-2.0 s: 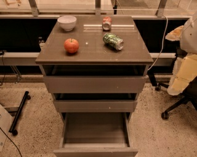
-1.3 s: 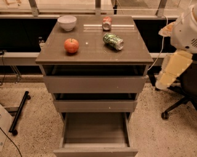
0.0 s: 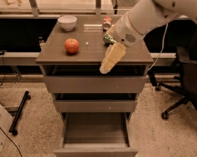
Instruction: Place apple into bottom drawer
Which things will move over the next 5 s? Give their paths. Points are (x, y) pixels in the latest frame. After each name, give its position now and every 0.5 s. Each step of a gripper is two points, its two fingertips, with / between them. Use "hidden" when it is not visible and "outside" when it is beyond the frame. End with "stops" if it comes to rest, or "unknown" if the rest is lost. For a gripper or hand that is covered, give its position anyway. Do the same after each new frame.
robot gripper: (102, 71)/(106, 33) (100, 71)/(104, 33) (90, 70)/(97, 34) (79, 66)/(88, 33) (72, 62)/(82, 32) (67, 59)/(78, 32) (62, 57)/(74, 32) (62, 54)/(72, 37) (64, 51)/(69, 41) (65, 50)/(69, 39) (67, 55)/(70, 41)

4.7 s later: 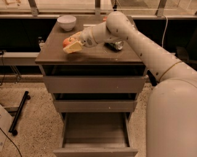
red apple: (70, 45) (73, 50) (80, 61) (85, 79) (90, 90) (93, 96) (94, 98) (95, 101) (99, 108) (104, 115) (110, 123)
robot gripper: (65, 50)/(69, 38) (68, 58)/(71, 42) (75, 71)/(76, 52) (80, 88)/(82, 69) (84, 98)/(88, 81) (87, 103)/(92, 87) (88, 104)/(93, 89) (89, 107)/(94, 93) (93, 114)/(98, 100) (99, 121)/(104, 108) (105, 128)/(109, 116)

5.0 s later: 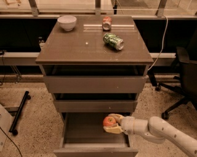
red apple: (110, 123) (113, 125) (117, 127) (113, 127) (109, 127) (106, 127) (102, 128) (103, 129) (103, 131) (104, 132) (105, 135)
robot gripper: (105, 128)/(109, 116) (108, 130)/(113, 119) (112, 131)/(117, 121) (108, 131)/(113, 121) (104, 131)/(109, 121) (101, 131)/(106, 122) (98, 132)/(103, 122) (98, 133)/(103, 124) (98, 134)/(105, 125) (99, 135)/(106, 127) (100, 138)/(107, 130)

